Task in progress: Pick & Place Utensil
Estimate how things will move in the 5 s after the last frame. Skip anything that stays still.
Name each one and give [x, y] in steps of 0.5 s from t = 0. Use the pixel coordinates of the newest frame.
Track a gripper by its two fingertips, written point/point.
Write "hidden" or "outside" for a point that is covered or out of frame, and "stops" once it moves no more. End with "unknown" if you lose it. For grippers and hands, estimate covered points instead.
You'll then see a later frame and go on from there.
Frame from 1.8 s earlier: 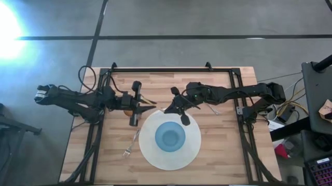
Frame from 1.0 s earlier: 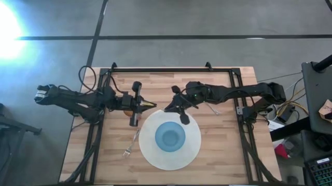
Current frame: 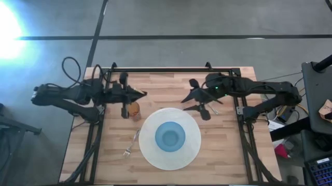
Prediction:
yellow straw: [144, 94] [138, 94] [132, 94] [131, 97] [134, 100] [135, 104] [135, 105] [135, 106] [135, 107] stops
robot's left gripper: [147, 93]/[147, 93] [138, 88]/[138, 88] [131, 88]/[131, 88] [134, 94]/[134, 94] [136, 98]/[136, 98] [137, 104]/[137, 104] [136, 105]/[136, 105] [136, 106]/[136, 106] [135, 107]/[135, 107] stops
robot's right gripper: [184, 110]/[182, 104] [194, 102]/[193, 96] [196, 100]/[196, 94] stops

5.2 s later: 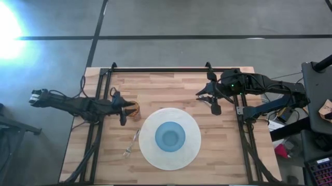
robot's left gripper: [135, 104]/[136, 109] [134, 100]/[136, 107] [133, 97]/[135, 104] [140, 104]/[139, 112] [142, 111]/[141, 119] [146, 118]/[144, 127] [148, 126]/[145, 135] [150, 128]/[147, 137] stops
robot's right gripper: [196, 99]/[196, 96] [196, 99]/[196, 96] [199, 100]/[199, 96] [202, 102]/[203, 96] [205, 101]/[207, 96] [210, 100]/[213, 97] [210, 102]/[213, 99] [207, 102]/[210, 99] [206, 104]/[209, 101] [207, 108]/[210, 105] [208, 109]/[210, 106]

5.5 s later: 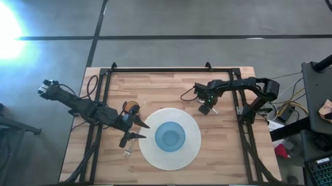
metal spoon: [208, 104] [208, 105] [207, 105] [204, 106] [199, 109] [193, 115] [183, 122] [176, 119] [170, 117] [165, 115] [162, 115]
robot's left gripper: [149, 128]/[146, 137] [149, 128]/[146, 137] [149, 128]/[146, 137] [149, 127]/[146, 136] [149, 127]/[147, 135] [149, 124]/[148, 132] [151, 114]/[151, 121] [154, 113]/[155, 119] [156, 114]/[158, 120] stops
robot's right gripper: [210, 108]/[210, 107] [210, 107]/[210, 107] [210, 107]/[210, 106] [208, 109]/[208, 109] [198, 111]/[198, 111] [190, 118]/[190, 118] [187, 123]/[187, 123] [182, 119]/[181, 119] [171, 116]/[171, 116] [168, 110]/[167, 110] [164, 111]/[163, 111]

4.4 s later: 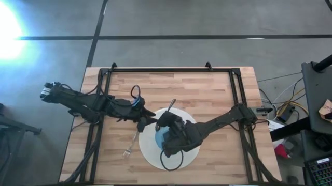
metal spoon: [165, 115] [163, 115] [160, 116] [159, 116] [158, 116] [158, 115] [159, 114] [160, 114] [162, 114] [162, 117] [162, 120]
robot's left gripper: [155, 115]/[158, 120] [156, 116]/[159, 121] [157, 117]/[159, 122] [157, 117]/[159, 120] [158, 119]/[158, 119] [158, 118]/[158, 118] [158, 117]/[158, 117] [159, 116]/[159, 116] [162, 117]/[162, 117] [164, 119]/[164, 119] [162, 121]/[162, 121]
robot's right gripper: [168, 111]/[167, 111] [164, 111]/[164, 111] [162, 112]/[162, 112] [161, 112]/[161, 112] [161, 113]/[160, 113] [162, 114]/[159, 114] [170, 112]/[168, 108] [187, 107]/[187, 101] [197, 108]/[197, 102] [197, 110]/[198, 104] [195, 111]/[196, 106]

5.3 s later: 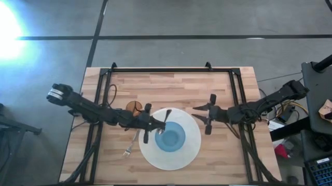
metal spoon: [163, 123] [161, 121] [162, 120] [166, 126] [168, 133] [170, 136] stops
robot's left gripper: [165, 124]/[165, 124] [163, 122]/[163, 122] [164, 121]/[164, 121] [166, 125]/[166, 125] [170, 134]/[170, 134] [170, 137]/[170, 137] [170, 137]/[170, 137] [170, 137]/[170, 137] [170, 137]/[170, 137] [170, 136]/[170, 137] [169, 134]/[169, 139]
robot's right gripper: [192, 114]/[193, 109] [191, 115]/[192, 110] [191, 113]/[192, 108] [192, 112]/[193, 107] [191, 118]/[191, 112] [184, 128]/[184, 120] [177, 134]/[176, 126] [172, 138]/[171, 130] [172, 135]/[172, 133] stops

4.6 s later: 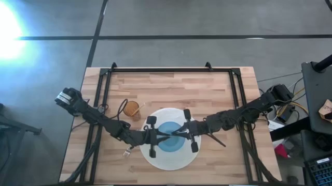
metal spoon: [170, 136] [171, 135] [183, 122] [189, 114] [187, 116] [181, 122] [178, 127] [176, 130] [174, 132] stops
robot's left gripper: [170, 136]/[170, 137] [169, 133]/[169, 140] [163, 126]/[163, 136] [158, 124]/[157, 133] [155, 124]/[154, 133] stops
robot's right gripper: [172, 134]/[172, 134] [173, 133]/[173, 133] [182, 125]/[182, 125] [192, 112]/[192, 112] [191, 111]/[191, 111] [186, 114]/[186, 114] [181, 118]/[181, 118] [179, 121]/[179, 121] [175, 124]/[175, 124] stops

